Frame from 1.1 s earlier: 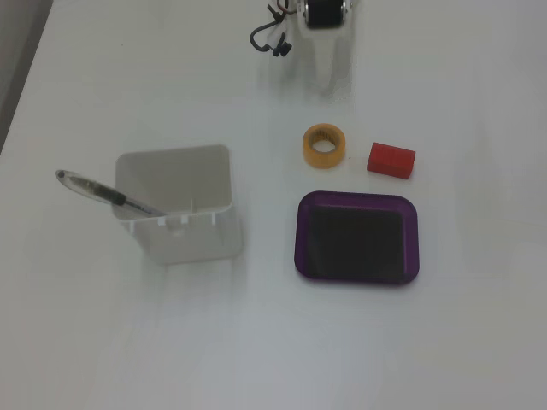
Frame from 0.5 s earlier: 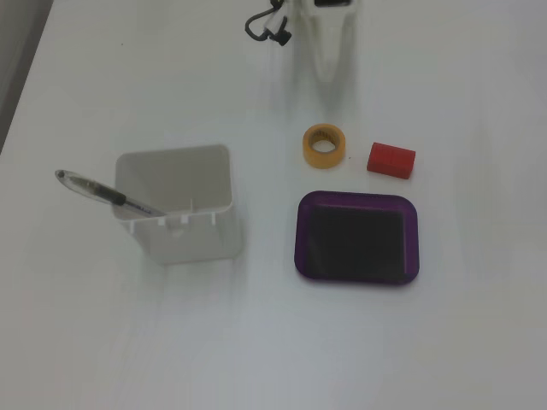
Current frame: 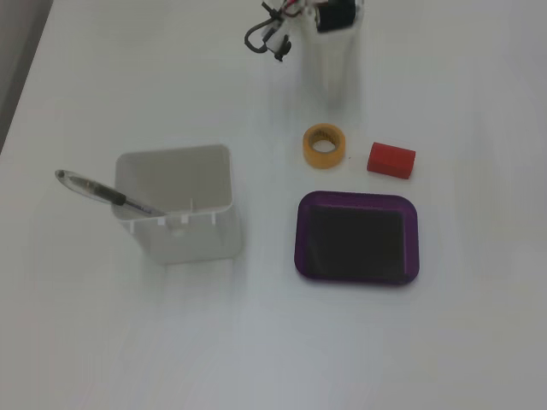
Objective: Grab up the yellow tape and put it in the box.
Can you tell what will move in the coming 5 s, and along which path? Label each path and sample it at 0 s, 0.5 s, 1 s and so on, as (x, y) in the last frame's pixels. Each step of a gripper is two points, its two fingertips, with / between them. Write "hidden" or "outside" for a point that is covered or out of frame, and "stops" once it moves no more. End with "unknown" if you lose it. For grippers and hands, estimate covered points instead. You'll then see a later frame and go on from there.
yellow tape roll: (324, 145) (324, 145) (325, 145) (334, 123) (389, 118) (359, 193) (336, 227) (334, 235) stops
gripper: (321, 77)/(328, 86) (325, 107)/(330, 121) (324, 125)/(329, 138) (325, 117)/(325, 117) (391, 100)/(392, 100) (343, 200)/(343, 200) (331, 214)/(331, 214) (336, 193)/(341, 206) (338, 21)/(343, 25) (327, 37)/(330, 42) (325, 82)/(327, 86)

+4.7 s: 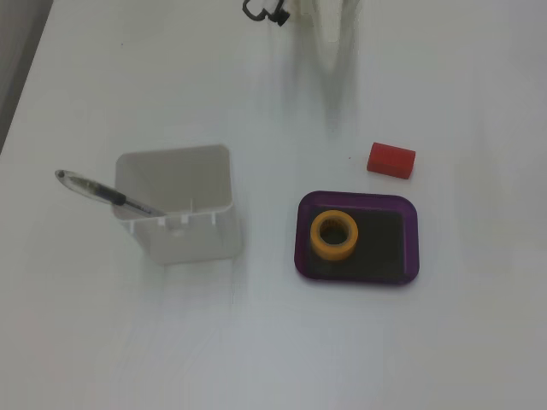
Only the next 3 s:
gripper: (325, 63)/(329, 66) (325, 85)/(325, 89) stops

